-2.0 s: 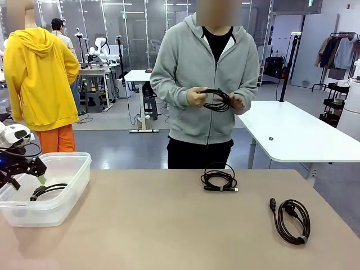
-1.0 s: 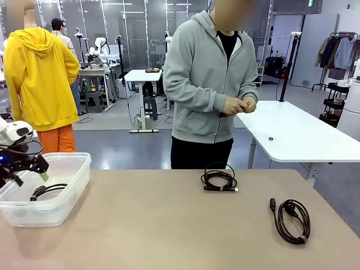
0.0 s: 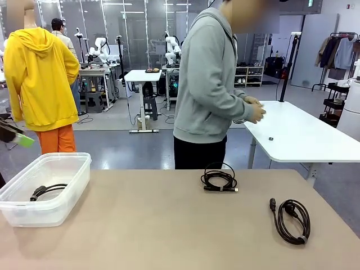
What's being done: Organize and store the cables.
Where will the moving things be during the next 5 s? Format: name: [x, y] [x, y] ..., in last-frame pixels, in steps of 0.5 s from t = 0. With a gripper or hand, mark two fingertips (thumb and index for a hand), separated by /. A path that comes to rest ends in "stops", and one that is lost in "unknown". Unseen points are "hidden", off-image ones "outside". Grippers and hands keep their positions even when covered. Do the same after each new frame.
coiled black USB cable: [246, 112] [251, 107] [256, 110] [242, 113] [222, 110] [206, 111] [197, 109] [185, 108] [174, 105] [179, 107] [182, 100]
small grey cable tie: [271, 138] [271, 138] [260, 128] [245, 99] [229, 97] [211, 97] [201, 96] [184, 97] [173, 93] [177, 94] [183, 89]
hand on the left: [263, 107]/[265, 113] [269, 138]/[272, 137] [261, 125]/[262, 129] [245, 97]/[245, 101] [228, 94]/[229, 99] [210, 94]/[211, 98] [200, 92]/[202, 96] [182, 93]/[183, 97] [170, 91]/[170, 94] [175, 92]/[175, 96] [182, 88]/[184, 92]
hand on the right: [252, 101]/[260, 105] [253, 97]/[259, 101] [260, 99]/[267, 102] [250, 103]/[254, 107] [232, 100]/[232, 105] [214, 97]/[212, 102] [202, 93]/[200, 97] [186, 94]/[184, 98] [175, 90]/[174, 96] [178, 91]/[178, 95] [187, 86]/[185, 90]
robot's left gripper: [32, 145]/[23, 136] outside outside outside stops
robot's right gripper: outside outside outside outside outside outside [345, 170]/[345, 187] [316, 194]/[326, 213] [299, 216]/[311, 239] [296, 224]/[308, 247] [298, 233]/[308, 254]

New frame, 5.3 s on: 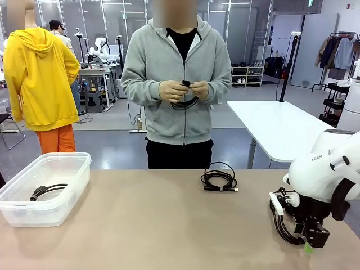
coiled black power cord: [292, 221] [294, 221] [298, 214] [299, 205] [297, 196] [277, 186] [233, 172] [198, 179] [176, 193] [175, 210] [175, 214]
coiled black USB cable: [184, 96] [187, 83] [187, 84] [187, 83] [188, 82] [189, 80] [191, 79] [190, 76] [191, 72] [190, 77] [191, 89]
small grey cable tie: [187, 86] [192, 90] [193, 91] [194, 90] [195, 89] [196, 87] [198, 85] [196, 82] [194, 75] [191, 70] [187, 73]
hand on the left: [186, 86]/[188, 89] [186, 87]/[191, 91] [190, 89]/[192, 94] [191, 88]/[192, 93] [192, 87]/[193, 92] [193, 86]/[193, 90] [194, 85]/[193, 89] [189, 81]/[191, 85] [188, 76]/[192, 81] [189, 80]/[195, 90] [170, 125]/[171, 136]
hand on the right: [192, 84]/[190, 87] [198, 89]/[193, 92] [198, 91]/[193, 94] [199, 90]/[194, 93] [200, 89]/[195, 92] [200, 88]/[195, 91] [201, 88]/[196, 90] [199, 84]/[195, 86] [197, 76]/[193, 79] [194, 70]/[191, 74] [191, 72]/[192, 77]
robot's right gripper: [301, 244]/[302, 247] [302, 241]/[303, 245] [303, 226]/[305, 230] [303, 206]/[305, 210] [304, 208]/[306, 212] [281, 194]/[283, 198] [231, 173]/[232, 176] [187, 175]/[189, 178] [174, 203]/[175, 206] [171, 228]/[172, 231] [168, 219]/[172, 235]

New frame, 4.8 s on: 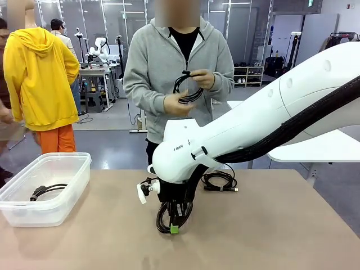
coiled black USB cable: [188, 88] [197, 104] [210, 130] [226, 143] [242, 157] [265, 183] [290, 213] [289, 223] stops
small grey cable tie: [188, 73] [186, 74] hidden hidden [243, 161] [254, 185] [267, 215] [265, 221] stops
hand on the left: [188, 92]/[194, 106] [158, 147]/[155, 155] [157, 157]/[154, 163] [168, 161]/[165, 167] [179, 165]/[177, 171] [179, 161]/[176, 166] [176, 155]/[173, 159] [176, 156]/[172, 161] [172, 159]/[169, 165] [168, 163]/[165, 169] [164, 168]/[161, 173]
hand on the right: [191, 74]/[193, 78] [193, 86]/[194, 92] [203, 113]/[205, 120] [221, 129]/[224, 135] [239, 145]/[242, 149] [253, 170]/[258, 174] [266, 197]/[272, 201] [262, 190]/[272, 199] [252, 180]/[260, 187] [241, 168]/[246, 174] [229, 156]/[231, 160]
robot's left gripper: outside outside outside outside outside outside outside outside [75, 183]/[83, 166] [110, 218]/[118, 196] [109, 220]/[118, 196]
robot's right gripper: [169, 226]/[172, 235] [170, 217]/[173, 231] [189, 191]/[192, 211] [245, 173]/[244, 190] [305, 179]/[310, 197] [348, 194]/outside outside stops

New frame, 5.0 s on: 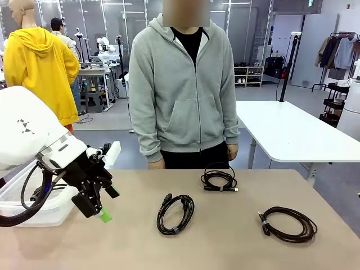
coiled black power cord: [175, 214] [175, 214] [175, 214] [175, 214] [175, 214] [175, 214] [176, 214] [177, 212] [179, 196] stops
hand on the left: [164, 168]/[161, 173] [169, 165]/[165, 170] [179, 160]/[175, 165] [180, 163]/[177, 168] outside outside outside outside outside outside outside
hand on the right: [229, 156]/[231, 160] [234, 164]/[236, 168] [240, 165]/[243, 170] [235, 164]/[238, 168] [219, 164]/[222, 169] [206, 165]/[210, 169] [203, 165]/[206, 169] [207, 165]/[211, 169] [211, 164]/[215, 169] stops
robot's left gripper: [109, 220]/[118, 196] [114, 224]/[123, 200] [151, 232]/[155, 209] [162, 235]/[164, 212] [173, 235]/[172, 214] [178, 241]/[175, 220] [179, 234]/[179, 231] [179, 233]/[179, 228] [180, 210]/[179, 207] stops

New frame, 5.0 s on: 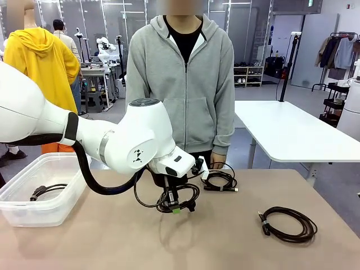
coiled black power cord: [178, 199] [143, 175] [108, 152] [72, 133] [39, 134] [39, 141] [43, 148] [47, 155] [48, 181] [48, 190] [48, 192]
hand on the left: outside outside outside [150, 165]/[147, 171] [151, 165]/[148, 171] [152, 166]/[148, 172] [153, 166]/[150, 172] [152, 166]/[148, 172] [148, 167]/[145, 172] [141, 166]/[138, 171] [146, 165]/[143, 171]
hand on the right: [211, 165]/[215, 169] [210, 165]/[214, 169] [209, 164]/[213, 169] [209, 164]/[213, 169] [209, 164]/[213, 169] [210, 165]/[214, 169] [210, 165]/[214, 169] [210, 165]/[214, 169] [206, 165]/[210, 169] [200, 165]/[204, 169] [204, 165]/[208, 169]
robot's left gripper: [178, 210]/[178, 207] [160, 176]/[161, 172] [115, 140]/[116, 136] [55, 142]/[57, 138] [21, 148]/[23, 144] [23, 151]/[25, 148] [29, 158]/[30, 155] [33, 166]/[35, 163] [35, 193]/[36, 190] [35, 204]/[40, 190] [35, 200]/[41, 184]

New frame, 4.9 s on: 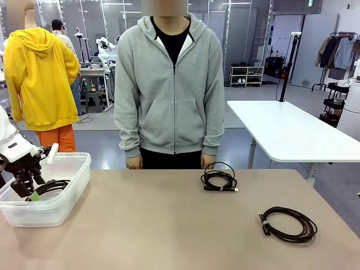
hand on the left: [142, 165]/[139, 171] [159, 165]/[156, 170] [155, 165]/[152, 170] [149, 165]/[146, 170] [141, 165]/[139, 171] stops
hand on the right: [202, 165]/[205, 169] [213, 165]/[217, 169] [210, 165]/[214, 169] [206, 165]/[210, 169] [200, 164]/[203, 169] stops
robot's left gripper: [36, 200]/[41, 186] [32, 200]/[40, 181] [33, 200]/[40, 181] [33, 200]/[40, 181] [33, 200]/[40, 181] [33, 199]/[40, 180] [30, 196]/[38, 176] outside/[7, 153] outside outside outside
robot's right gripper: outside outside outside outside outside [359, 197]/outside [333, 192]/[341, 212] [311, 197]/[318, 215] [283, 200]/[279, 214] [275, 202]/[267, 216] [278, 206]/[268, 217]

